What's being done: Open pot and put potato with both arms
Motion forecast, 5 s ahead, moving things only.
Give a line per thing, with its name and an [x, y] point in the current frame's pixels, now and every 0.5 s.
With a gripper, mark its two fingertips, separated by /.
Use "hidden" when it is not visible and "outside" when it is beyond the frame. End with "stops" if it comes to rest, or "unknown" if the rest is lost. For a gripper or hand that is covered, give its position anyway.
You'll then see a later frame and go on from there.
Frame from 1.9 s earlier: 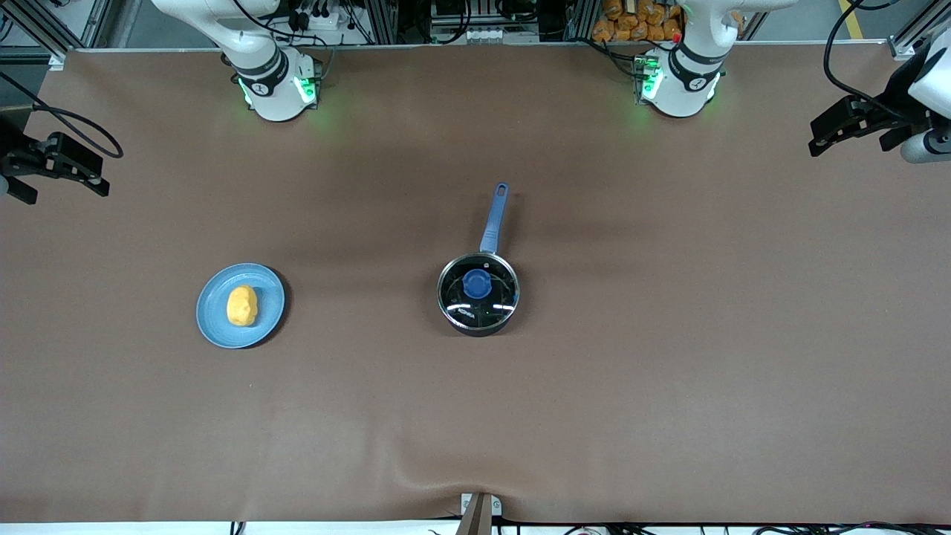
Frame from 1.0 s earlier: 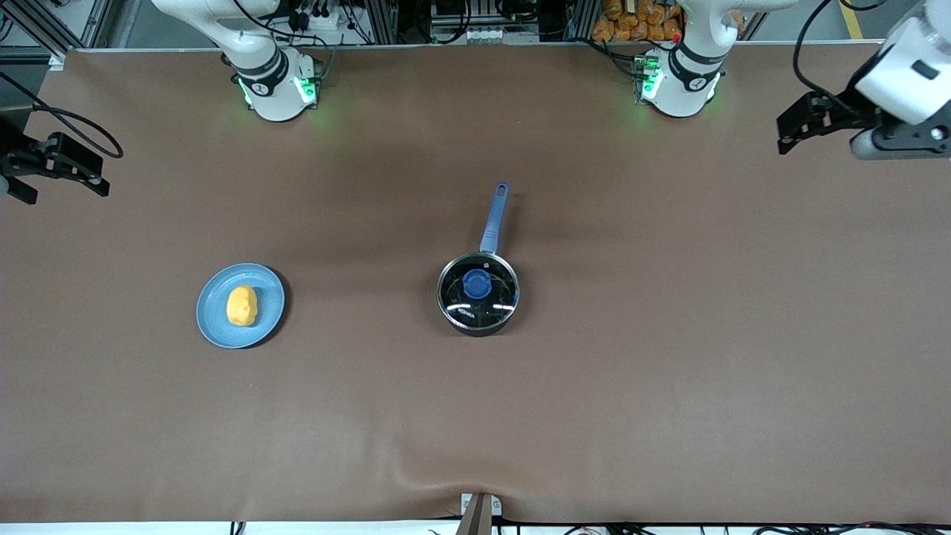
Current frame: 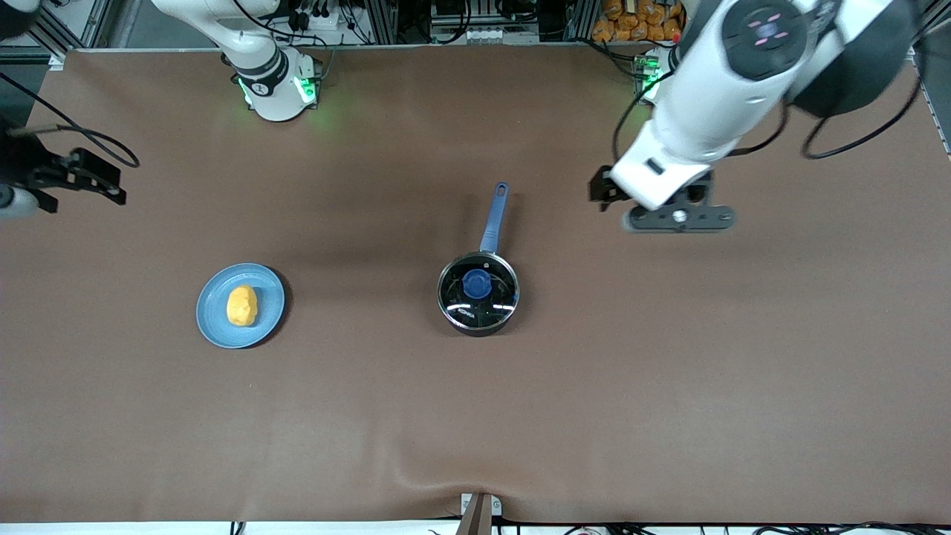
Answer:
yellow potato: [242, 306] [242, 306] [242, 306] [242, 306] [242, 306] [244, 307] [238, 305] [211, 296] [216, 287] [262, 275] [308, 264]
glass lid with blue knob: [478, 290] [478, 290] [478, 290] [478, 290] [478, 290] [478, 290] [478, 290] [478, 290] [506, 289] [571, 285] [635, 282]
robot's left gripper: [601, 207]/[658, 206] [504, 237]/[553, 232] [475, 275]/[520, 266] [464, 291]/[508, 282] [464, 292]/[506, 283] [459, 290]/[501, 282] [457, 288]/[499, 281] [461, 287]/[492, 281] [464, 289]/[491, 284] [513, 287]/[545, 282] [594, 281]/[627, 278]
robot's right gripper: [61, 208]/[124, 201] [128, 252]/[181, 245] [189, 281]/[232, 275] [213, 299]/[253, 293] [226, 301]/[264, 297] [229, 302]/[265, 299] [232, 307]/[253, 305] [205, 298]/[228, 296] [184, 279]/[209, 276] [178, 273]/[204, 270] [256, 265]/[281, 264]

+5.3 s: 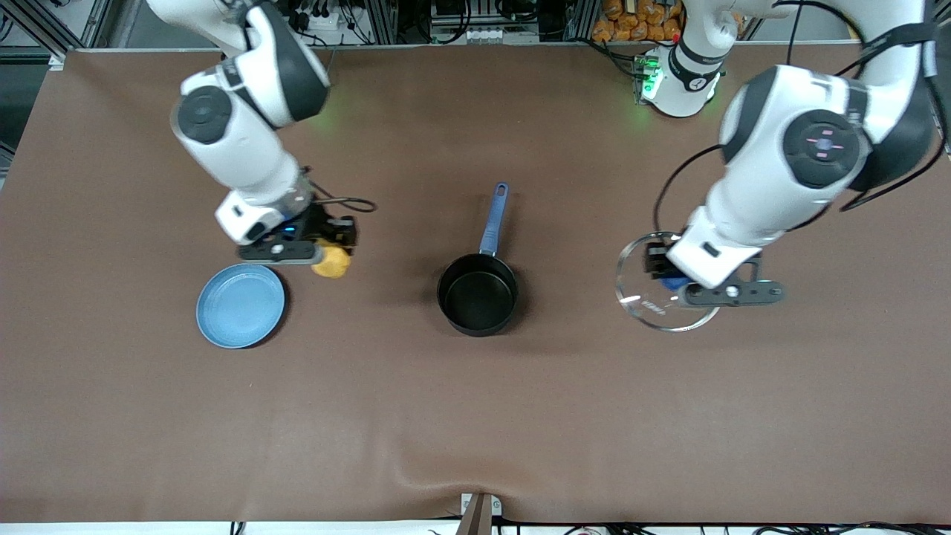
yellow potato: [331, 259] [417, 271] [451, 281] [470, 292] [477, 296] stops
glass lid with blue knob: [669, 281] [720, 278] [726, 283] [718, 289] stops
robot's left gripper: [652, 275]/[686, 274] [720, 271]/[751, 270] [722, 283]/[749, 283] [706, 285]/[731, 285] [711, 288]/[737, 287] [727, 297]/[769, 295] [774, 269]/[823, 265] [778, 213]/[835, 210] [801, 176]/[862, 172] [810, 167]/[872, 163] [813, 161]/[876, 157]
robot's right gripper: [319, 253]/[345, 252] [405, 266]/[431, 261] [450, 285]/[473, 278] [460, 292]/[482, 286] [462, 296]/[483, 291] [463, 296]/[485, 292] [463, 297]/[486, 293] [461, 297]/[488, 292] [458, 298]/[486, 293] [398, 265]/[439, 264] [238, 204]/[298, 205]

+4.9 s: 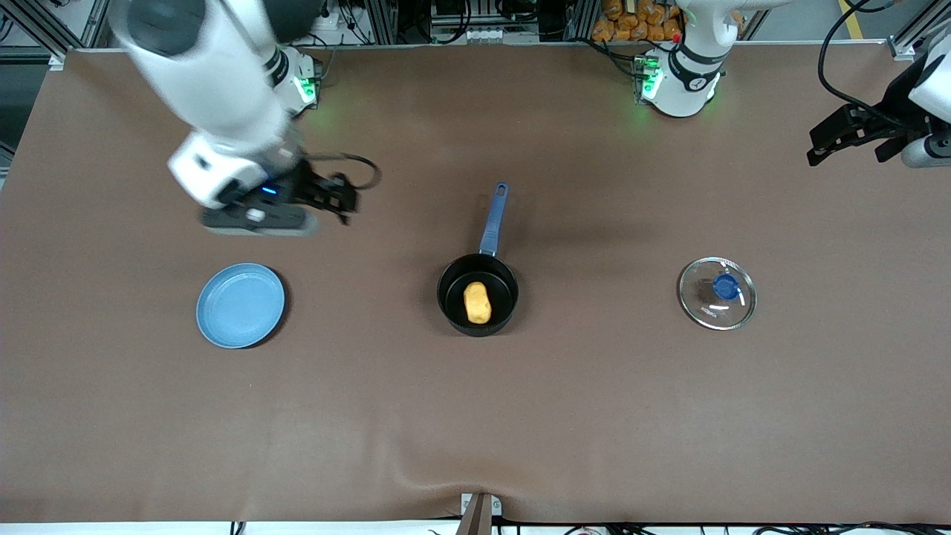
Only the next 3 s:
robot's right gripper: [282, 217]/[340, 218] [115, 178]/[178, 178] [17, 184]/[86, 177] [23, 192]/[88, 187] [48, 201]/[109, 196] stops

